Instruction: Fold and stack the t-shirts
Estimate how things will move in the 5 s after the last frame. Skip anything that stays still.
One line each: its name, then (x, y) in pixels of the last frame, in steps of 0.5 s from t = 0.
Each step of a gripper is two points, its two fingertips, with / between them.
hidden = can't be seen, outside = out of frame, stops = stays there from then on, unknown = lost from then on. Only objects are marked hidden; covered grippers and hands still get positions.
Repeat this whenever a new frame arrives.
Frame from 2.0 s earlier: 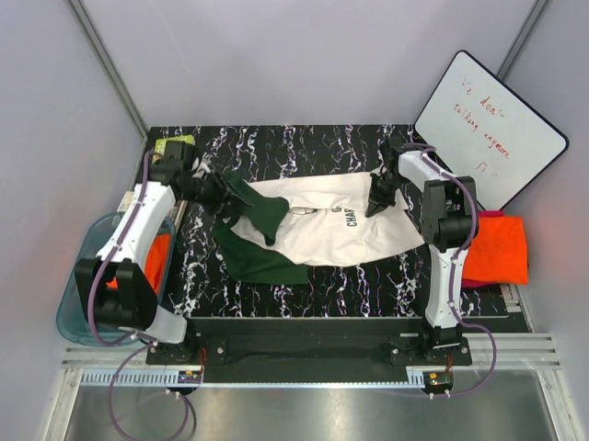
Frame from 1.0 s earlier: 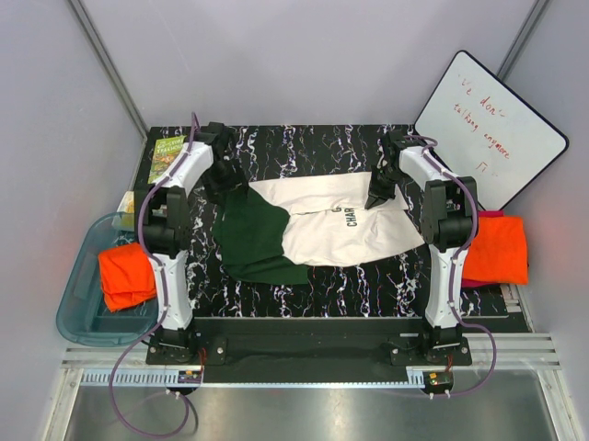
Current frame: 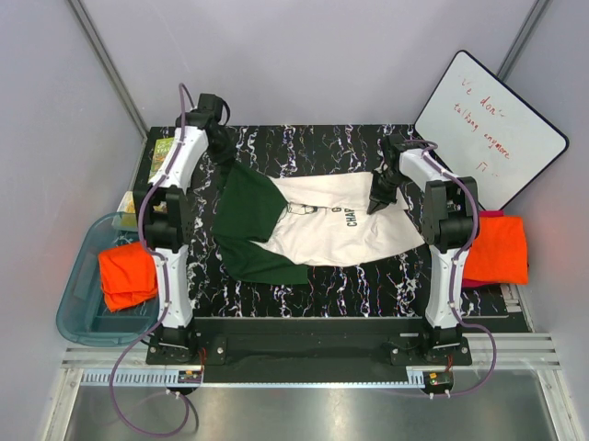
green and white t-shirt: (309, 223) (309, 223) (309, 223) (309, 223) (308, 219) (307, 214) stops
robot's left gripper: (232, 165)/(232, 165) (225, 179)/(242, 167) (216, 177)/(240, 162) (249, 206)/(249, 206) (253, 199)/(253, 199) (240, 181)/(262, 171) (266, 228)/(295, 236) (274, 265)/(299, 281) (288, 270)/(300, 278) (283, 269)/(283, 269) (265, 256)/(265, 256)
robot's right gripper: (368, 212)/(369, 212) (369, 209)/(370, 209) (369, 192)/(369, 193) (367, 194)/(367, 194) (363, 181)/(363, 181) (365, 179)/(366, 179) (415, 204)/(423, 210) (403, 226)/(410, 233) (400, 226)/(406, 233) (400, 233)/(407, 241) (398, 224)/(404, 232)

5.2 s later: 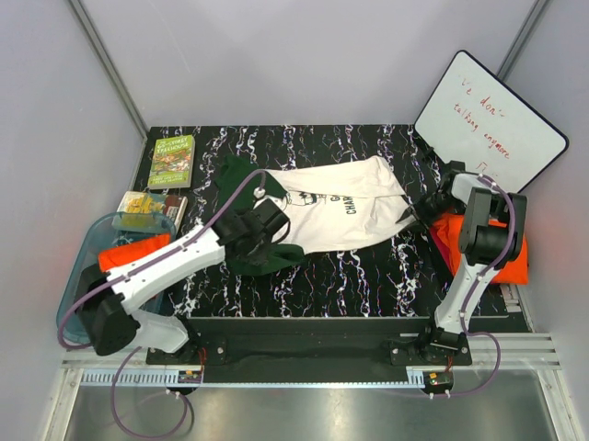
green and white t-shirt: (306, 211) (304, 209) (302, 200) (300, 198) (300, 196) stops
robot's left gripper: (256, 257)/(256, 257) (230, 253)/(230, 253) (220, 217)/(220, 217) (222, 195)/(222, 195) (227, 167)/(227, 167) (216, 158)/(244, 151) (228, 177)/(246, 172) (241, 199)/(253, 196) (251, 191)/(251, 191) (247, 150)/(257, 140) (251, 164)/(264, 149)
robot's right gripper: (398, 222)/(403, 228) (396, 225)/(396, 225) (398, 196)/(398, 196) (373, 195)/(381, 202) (378, 185)/(392, 197) (377, 193)/(392, 205) (376, 198)/(391, 211) (376, 197)/(390, 210) (376, 197)/(391, 210) (375, 201)/(390, 213) (384, 184)/(387, 186)

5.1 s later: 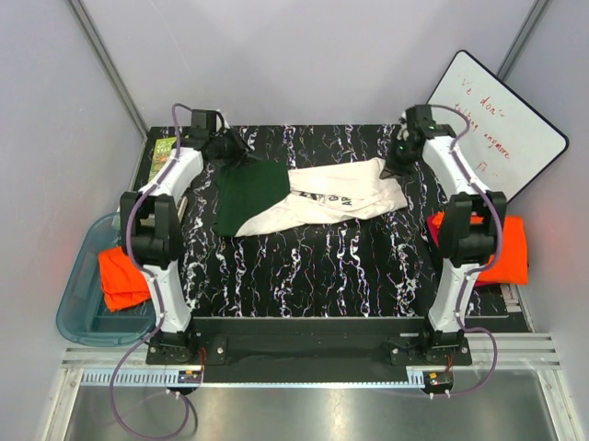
green and white t-shirt: (302, 193) (302, 195) (308, 202) (318, 209) (321, 210) (321, 210) (323, 209) (340, 201) (353, 195) stops
robot's left gripper: (259, 160)/(261, 158) (267, 208)/(267, 208) (246, 223)/(246, 223) (245, 197)/(245, 197) (263, 191)/(263, 191) (303, 228)/(303, 228) (309, 236)/(309, 236) (339, 250)/(339, 250) (364, 248)/(364, 248) (359, 262)/(359, 262) (311, 274)/(311, 274)
robot's right gripper: (381, 177)/(381, 177) (360, 180)/(360, 180) (374, 197)/(374, 197) (361, 250)/(361, 250) (330, 197)/(330, 197) (306, 198)/(306, 198) (309, 194)/(309, 194) (352, 175)/(352, 175) (368, 171)/(368, 171) (400, 146)/(400, 146) (390, 162)/(390, 162)

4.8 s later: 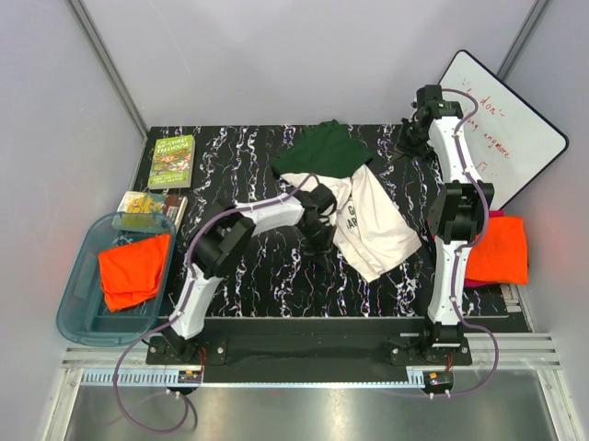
green and white t-shirt: (352, 196) (352, 196) (352, 196) (352, 198) (331, 218) (316, 231) stops
robot's left gripper: (330, 270)/(330, 270) (318, 256)/(318, 256) (366, 245)/(366, 245) (358, 262)/(358, 262) (293, 293)/(293, 293) (279, 272)/(279, 272) (277, 233)/(277, 233) (271, 239)/(272, 239) (246, 233)/(277, 235) (252, 244)/(281, 241) (275, 253)/(296, 253)
robot's right gripper: (392, 160)/(392, 160) (386, 167)/(386, 167) (390, 168)/(390, 168) (391, 172)/(391, 172) (379, 181)/(379, 181) (333, 182)/(333, 182) (332, 178)/(332, 178) (344, 158)/(349, 160) (309, 213)/(337, 214) (313, 275)/(332, 272) (332, 285)/(343, 284)

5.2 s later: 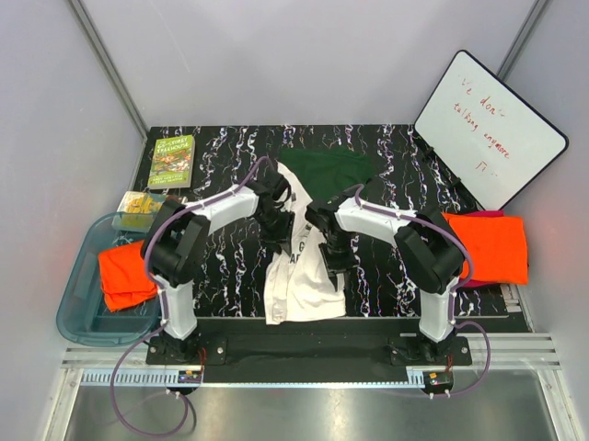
robot's left gripper: (283, 254)/(291, 254) (286, 256)/(286, 256) (276, 253)/(276, 253) (275, 252)/(275, 252) (256, 247)/(281, 250) (233, 221)/(264, 221) (197, 230)/(226, 220) (193, 235)/(221, 223) (194, 236)/(222, 225) (196, 243)/(224, 231) (197, 246)/(225, 234)
robot's right gripper: (335, 290)/(345, 288) (339, 299)/(342, 299) (345, 298)/(345, 298) (357, 292)/(357, 292) (342, 276)/(369, 271) (309, 267)/(329, 263) (270, 296)/(286, 287) (271, 316)/(282, 309) (283, 312)/(283, 312) (280, 301)/(280, 301) (299, 321)/(308, 315)

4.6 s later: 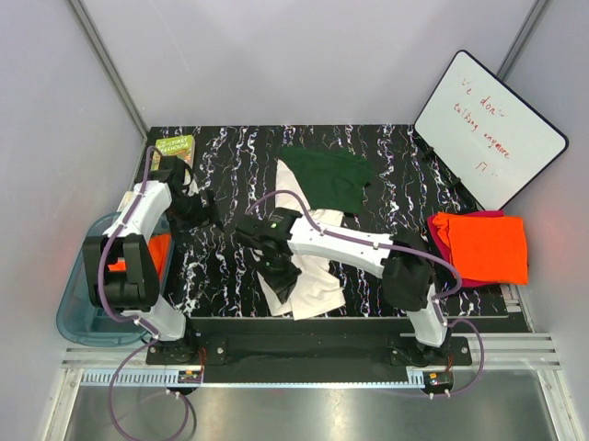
green and white t-shirt: (312, 229) (314, 230) (314, 230) (314, 230) (313, 226) (315, 216) stops
robot's left gripper: (196, 243)/(224, 232) (198, 246)/(225, 235) (230, 220)/(257, 214) (270, 219)/(270, 219) (284, 226)/(285, 226) (282, 223)/(291, 222) (265, 251)/(291, 245) (260, 290)/(283, 279) (275, 302)/(298, 292) (288, 295)/(288, 295) (281, 293)/(281, 293)
robot's right gripper: (282, 301)/(282, 301) (294, 322)/(313, 310) (343, 201)/(345, 201) (330, 191)/(330, 191) (328, 181)/(329, 181) (323, 155)/(337, 156) (353, 150)/(375, 156) (359, 272)/(377, 284) (341, 283)/(357, 295) (334, 281)/(334, 281) (348, 298)/(348, 298)

